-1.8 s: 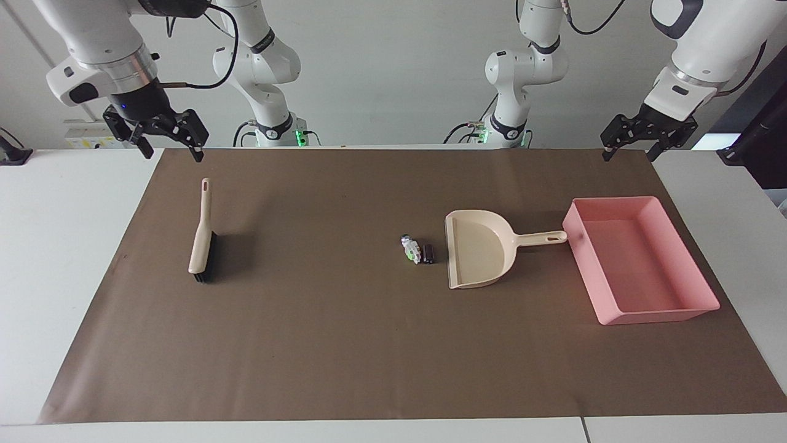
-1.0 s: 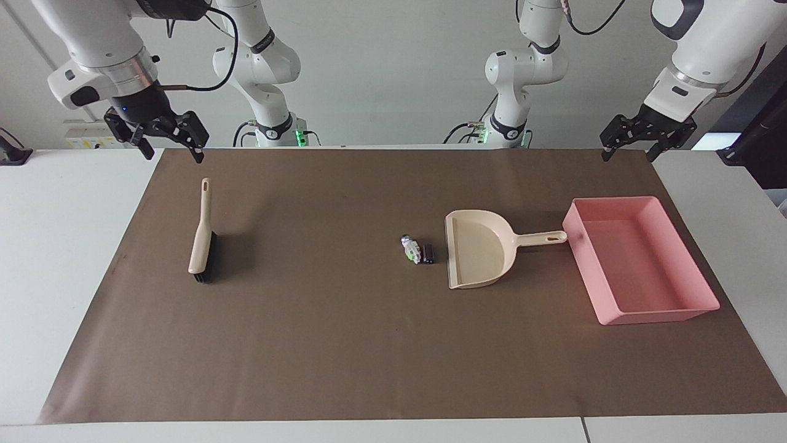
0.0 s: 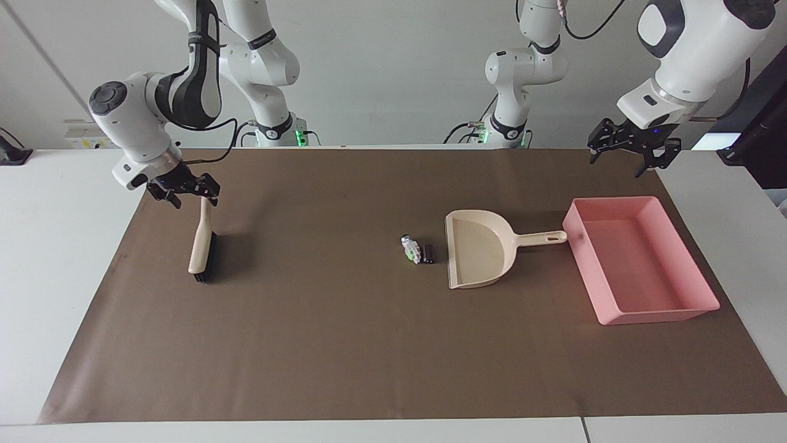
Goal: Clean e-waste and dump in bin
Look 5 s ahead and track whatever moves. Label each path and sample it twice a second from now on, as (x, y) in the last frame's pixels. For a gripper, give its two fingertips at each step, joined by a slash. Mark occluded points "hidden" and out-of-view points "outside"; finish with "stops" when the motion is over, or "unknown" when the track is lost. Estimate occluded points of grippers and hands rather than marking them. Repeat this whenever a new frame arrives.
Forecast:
beige hand brush: (203, 236) (203, 236) (203, 236) (203, 236) (200, 237) (240, 236) (315, 228) (357, 221) (373, 226) (397, 231) (435, 224)
green and white electronic part: (411, 249) (411, 249) (411, 249) (411, 249) (411, 249) (411, 249) (411, 249) (411, 249) (411, 249) (416, 247) (457, 236)
small black electronic part: (428, 253) (428, 253) (428, 253) (428, 253) (428, 253) (428, 253) (428, 253) (428, 253) (428, 253) (430, 253) (469, 256)
robot's left gripper: (598, 158)/(640, 169) (557, 188)/(588, 213) (540, 217)/(557, 244) (531, 226)/(543, 252) (524, 232)/(535, 254) (529, 239)/(534, 249) (535, 235)/(539, 245) (524, 236)/(527, 246) (522, 234)/(525, 244) stops
robot's right gripper: (178, 205)/(213, 203) (190, 212)/(222, 208) (192, 211)/(221, 207) (197, 210)/(214, 208) (202, 209)/(210, 208) (231, 208)/(241, 207) (315, 194)/(325, 193) (346, 194)/(355, 193) (358, 199)/(366, 198) (390, 205)/(398, 204) (427, 197)/(435, 195)

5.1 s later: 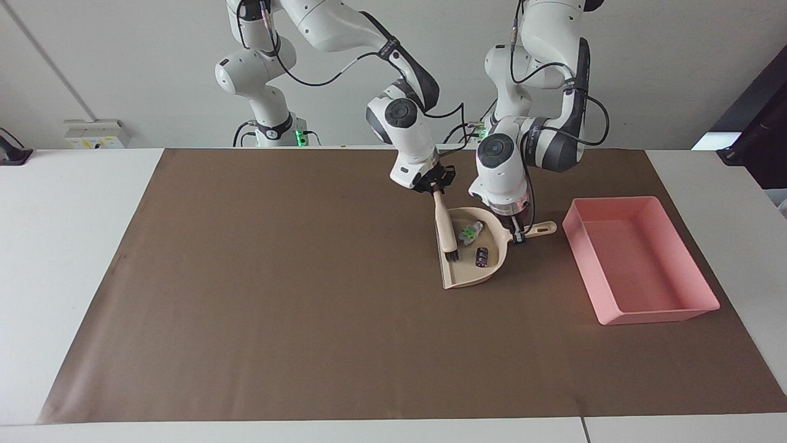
beige hand brush: (445, 221) (453, 215) (377, 208) (269, 232) (220, 240) (200, 241) stops
beige dustpan: (478, 244) (478, 246) (492, 243) (544, 237) (613, 233) (664, 232) (679, 236) (687, 226) (677, 207) (605, 208) (532, 228)
green and white electronic part: (470, 233) (474, 234) (485, 229) (535, 222) (599, 218) (650, 218) (662, 224) (631, 252) (615, 268) stops
small black electronic part: (482, 257) (490, 261) (506, 257) (562, 250) (633, 246) (684, 245) (634, 250) hidden hidden hidden hidden
robot's left gripper: (518, 232)/(521, 243) (518, 239)/(521, 249) (534, 235)/(537, 245) (592, 224)/(597, 235) (665, 215)/(674, 226) (722, 213)/(731, 223) (739, 213)/(746, 224) (739, 207)/(745, 219) (745, 172)/(751, 185) (659, 188)/(664, 200) (566, 214)/(568, 225)
robot's right gripper: (435, 195)/(443, 193) (443, 187)/(452, 184) (372, 176)/(382, 175) (260, 196)/(270, 196) (212, 214)/(221, 214) (209, 211)/(218, 211) (205, 212)/(214, 212) (208, 214)/(216, 214) (202, 216)/(229, 214) (192, 217)/(230, 212) (146, 191)/(190, 192)

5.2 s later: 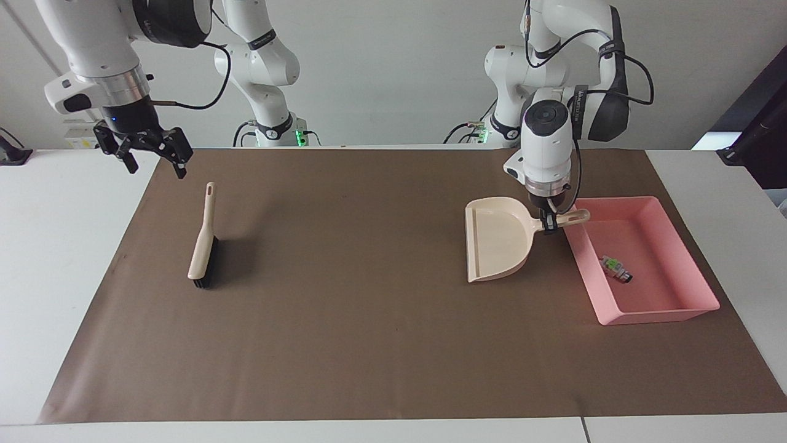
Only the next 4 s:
beige dustpan: (507, 235) (496, 246) stops
robot's left gripper: (547, 223)/(549, 233) (536, 239)/(538, 249) (536, 237)/(539, 255) (560, 206)/(587, 228) (575, 213)/(613, 217) (610, 180)/(652, 182) (604, 165)/(645, 166) (600, 164)/(642, 166) (587, 165)/(628, 165)
robot's right gripper: (135, 170)/(180, 175) (135, 163)/(179, 170) (142, 159)/(186, 165) (145, 157)/(189, 163) (152, 156)/(197, 162) (157, 156)/(203, 161) stops

